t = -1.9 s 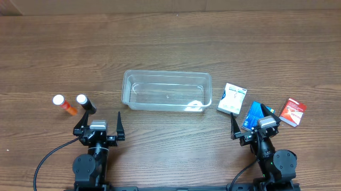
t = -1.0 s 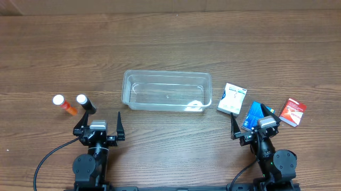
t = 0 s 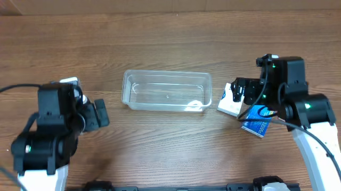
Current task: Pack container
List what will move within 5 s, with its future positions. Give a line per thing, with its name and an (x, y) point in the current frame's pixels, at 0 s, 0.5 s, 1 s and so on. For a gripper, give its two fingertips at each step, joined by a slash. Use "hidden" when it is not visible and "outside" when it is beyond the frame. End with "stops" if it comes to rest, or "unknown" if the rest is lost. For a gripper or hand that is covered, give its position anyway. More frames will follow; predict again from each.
dark bottle with white cap: (86, 104) (86, 104) (86, 104) (87, 104) (89, 105) (99, 101) (137, 83) (135, 86) stops
robot's left gripper: (68, 115)/(102, 108) (71, 104)/(98, 95) (78, 102)/(98, 96) (83, 106)/(94, 102) (81, 102)/(90, 99) (96, 78)/(104, 77) (133, 75)/(139, 78) (129, 78)/(141, 86) (46, 100)/(76, 88) (60, 109)/(81, 99) (59, 109)/(74, 102)

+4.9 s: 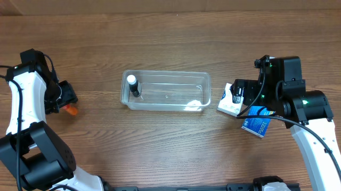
orange tube with white cap: (65, 105) (80, 89) (96, 82) (113, 88) (130, 94) stops
white box: (232, 99) (232, 99) (232, 99) (232, 99) (232, 99) (232, 99) (232, 99) (233, 99) (235, 99) (219, 90) (193, 82)
robot's left gripper: (60, 109)/(75, 102) (63, 109)/(69, 105) (114, 87)/(121, 86) (125, 93)/(131, 93) (112, 87)/(139, 86) (84, 74)/(119, 75) (86, 73)/(121, 74) stops
robot's right gripper: (232, 89)/(260, 91) (232, 89)/(260, 90) (232, 89)/(260, 90) (232, 89)/(260, 90) (232, 89)/(260, 91) (231, 82)/(257, 90) (225, 91)/(249, 98) (223, 97)/(247, 104) (226, 98)/(244, 103) (227, 72)/(246, 76) (184, 84)/(204, 83)

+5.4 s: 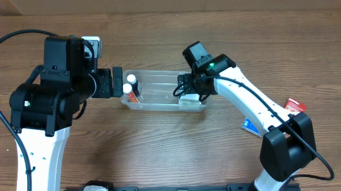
blue box: (258, 119) (258, 119) (258, 119) (258, 119) (256, 115) (226, 93) (177, 82) (168, 92) stops
robot's right gripper: (183, 89)/(206, 88) (197, 75)/(221, 77) (256, 96)/(280, 111) (246, 109)/(269, 120) (247, 114)/(264, 122) (221, 69)/(241, 72) (160, 82)/(179, 83) (160, 89)/(178, 91) (158, 89)/(180, 91) (222, 54)/(249, 66) (291, 96)/(314, 113)

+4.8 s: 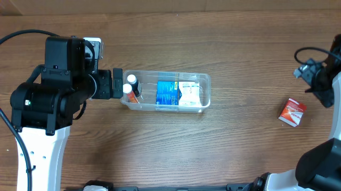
red and white box: (293, 112) (293, 112) (291, 112) (280, 92) (224, 83) (191, 88) stops
robot's left gripper: (87, 77)/(121, 78) (86, 77)/(121, 78) (86, 77)/(121, 78) (86, 77)/(121, 78) (86, 77)/(121, 78) (86, 77)/(121, 79) (81, 77)/(116, 76) (68, 80)/(101, 77) (66, 130)/(102, 128) (69, 138)/(104, 136) (70, 138)/(105, 136)
robot's right gripper: (299, 78)/(321, 98) (284, 100)/(307, 116) (279, 107)/(298, 120) (282, 97)/(296, 107) (189, 77)/(206, 76) (183, 91)/(201, 91) (234, 48)/(262, 59) (268, 59)/(297, 71) (266, 108)/(295, 120) (257, 105)/(287, 110) (235, 113)/(263, 105)

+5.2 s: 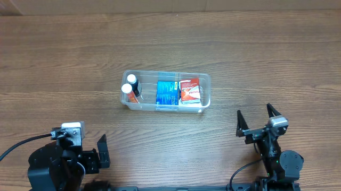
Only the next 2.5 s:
robot's left gripper: (70, 138)/(105, 136) (70, 138)/(105, 136) (70, 138)/(105, 136) (89, 112)/(119, 114) stops
robot's right gripper: (239, 111)/(267, 105) (246, 107)/(273, 106) stops

